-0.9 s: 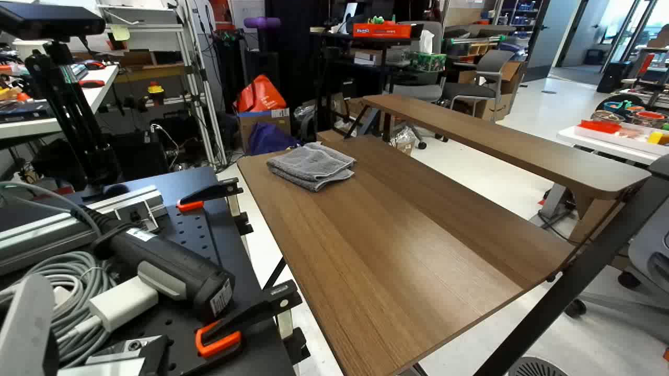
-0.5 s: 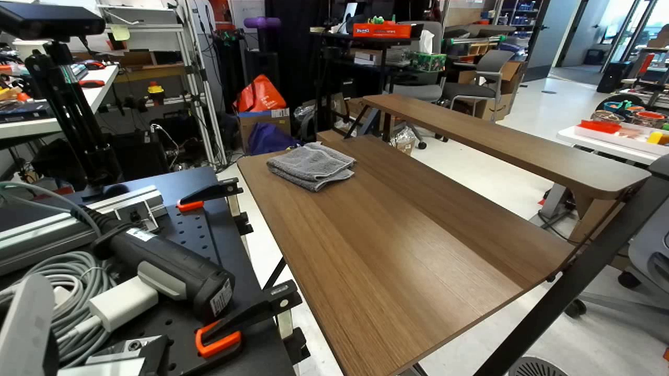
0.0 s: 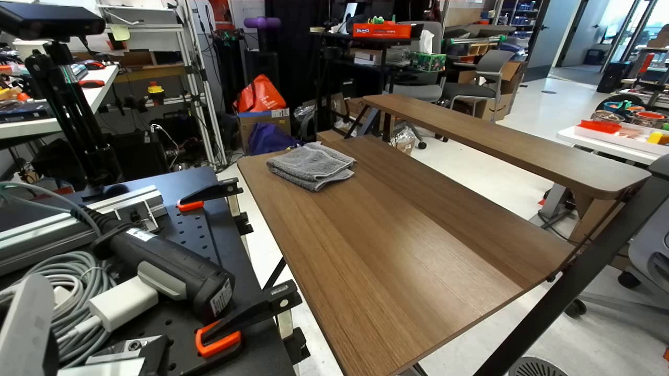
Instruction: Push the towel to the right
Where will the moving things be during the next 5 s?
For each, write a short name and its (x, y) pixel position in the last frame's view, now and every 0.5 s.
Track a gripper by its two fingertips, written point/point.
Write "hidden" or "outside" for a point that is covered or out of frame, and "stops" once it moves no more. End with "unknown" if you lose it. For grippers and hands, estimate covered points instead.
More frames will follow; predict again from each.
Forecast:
folded gray towel: (311, 166) (311, 166) (311, 166) (311, 166) (311, 166) (311, 166) (311, 166) (311, 167) (324, 173) (340, 180) (360, 203)
robot gripper: outside outside outside (273, 64)/(275, 61) (282, 120)/(285, 117) (293, 144)/(296, 141) (304, 168)/(307, 165) (307, 174)/(310, 171) (317, 182)/(320, 178) (329, 190)/(331, 185) (343, 212)/(340, 206)

